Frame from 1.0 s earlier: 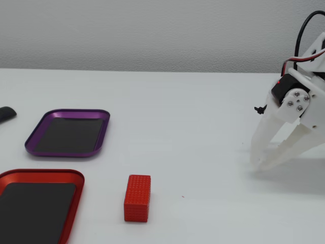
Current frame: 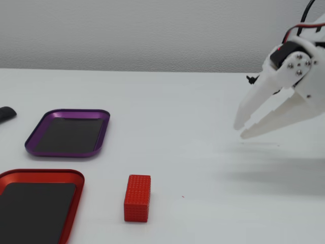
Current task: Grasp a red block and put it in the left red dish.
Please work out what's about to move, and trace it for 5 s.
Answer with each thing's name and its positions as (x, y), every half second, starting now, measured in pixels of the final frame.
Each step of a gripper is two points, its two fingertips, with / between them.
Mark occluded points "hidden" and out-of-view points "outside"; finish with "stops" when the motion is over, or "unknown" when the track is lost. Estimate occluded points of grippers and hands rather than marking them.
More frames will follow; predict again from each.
red block: (138, 198) (138, 198) (138, 198) (138, 198) (148, 197) (159, 195) (143, 130) (109, 22) (30, 113) (11, 170) (7, 220)
white robot gripper: (236, 129)/(242, 137) (190, 144)/(217, 156) (145, 160)/(192, 174) (99, 175)/(168, 193) (119, 186)/(172, 197) (139, 197)/(176, 201) (126, 130)/(153, 144) (89, 10)/(112, 45) (15, 108)/(30, 136) (0, 149)/(25, 173) (0, 177)/(39, 196)

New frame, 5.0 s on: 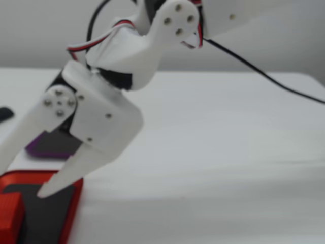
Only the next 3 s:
white robot gripper: (0, 177)/(39, 196) outside outside (194, 30)/(246, 71) (205, 79)/(238, 121) (221, 141)/(243, 159) (244, 156)/(250, 162)

